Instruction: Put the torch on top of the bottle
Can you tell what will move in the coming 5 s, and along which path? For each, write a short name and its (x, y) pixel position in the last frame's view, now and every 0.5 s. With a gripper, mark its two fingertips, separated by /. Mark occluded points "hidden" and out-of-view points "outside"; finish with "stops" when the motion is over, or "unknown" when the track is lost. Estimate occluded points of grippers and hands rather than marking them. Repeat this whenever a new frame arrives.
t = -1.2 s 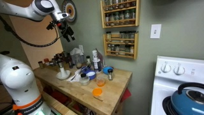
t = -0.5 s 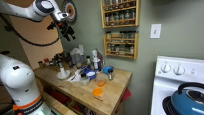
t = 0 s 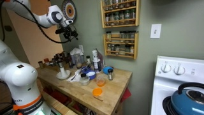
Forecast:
dark handheld kitchen torch: (70, 61) (70, 61) (70, 61) (70, 61) (70, 61) (70, 61) (70, 61) (70, 60) (68, 57) (66, 51) (67, 48)
gripper: (78, 40)/(71, 42) (77, 41)/(71, 43) (70, 44)/(62, 45) (70, 48)/(62, 49) (68, 50)/(60, 52) (70, 55)/(63, 56) (71, 57)/(65, 58) (70, 59)/(67, 59) (69, 55)/(67, 55) (67, 46)/(64, 47) (68, 44)/(65, 45)

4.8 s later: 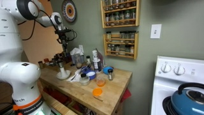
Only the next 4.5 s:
dark handheld kitchen torch: (66, 50) (70, 46) (72, 46) (74, 47) (75, 48) stops
gripper: (67, 46)/(64, 47) (71, 41)/(68, 42) (73, 41)/(70, 42) (75, 42)/(72, 43) (76, 44)/(73, 44) (76, 44)/(73, 44) (76, 44)/(73, 45) (77, 44)/(72, 44) (77, 41)/(71, 42) (66, 39)/(58, 40)

